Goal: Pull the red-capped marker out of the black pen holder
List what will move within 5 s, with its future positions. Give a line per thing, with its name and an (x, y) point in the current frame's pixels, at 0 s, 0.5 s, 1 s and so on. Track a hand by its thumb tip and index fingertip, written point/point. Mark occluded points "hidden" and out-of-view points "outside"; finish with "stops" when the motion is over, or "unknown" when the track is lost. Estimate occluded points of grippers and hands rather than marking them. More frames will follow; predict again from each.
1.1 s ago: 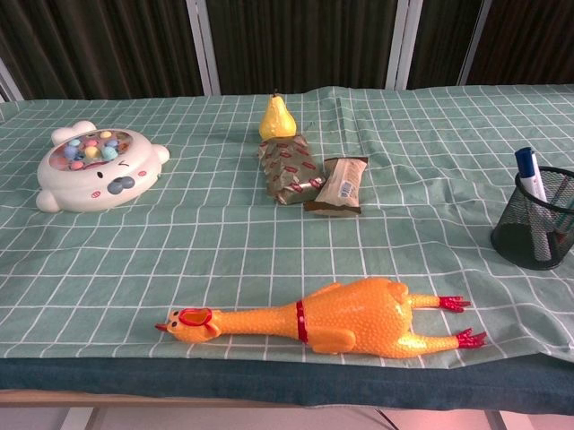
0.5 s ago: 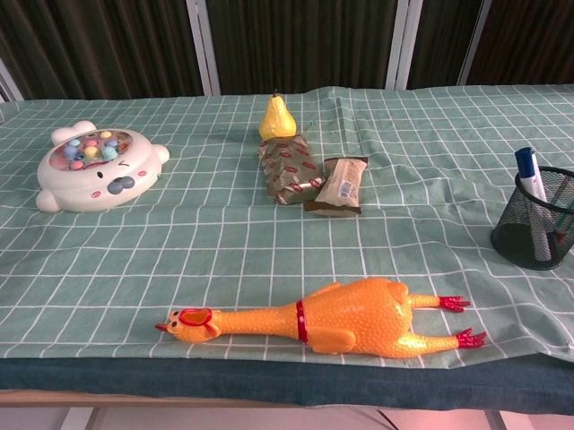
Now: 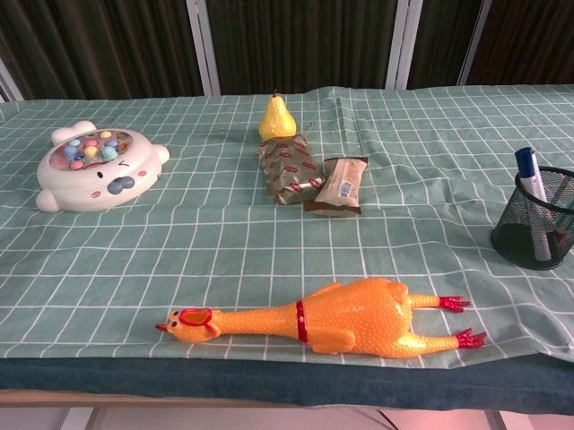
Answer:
red-capped marker: (567, 220) (567, 220) (566, 220) (566, 218) (565, 200) (533, 165) (459, 126) (451, 174) (451, 182) (451, 189) (450, 197)
robot hand: outside outside outside outside outside outside (465, 114)/(460, 90) (440, 173)/(435, 159) outside outside outside

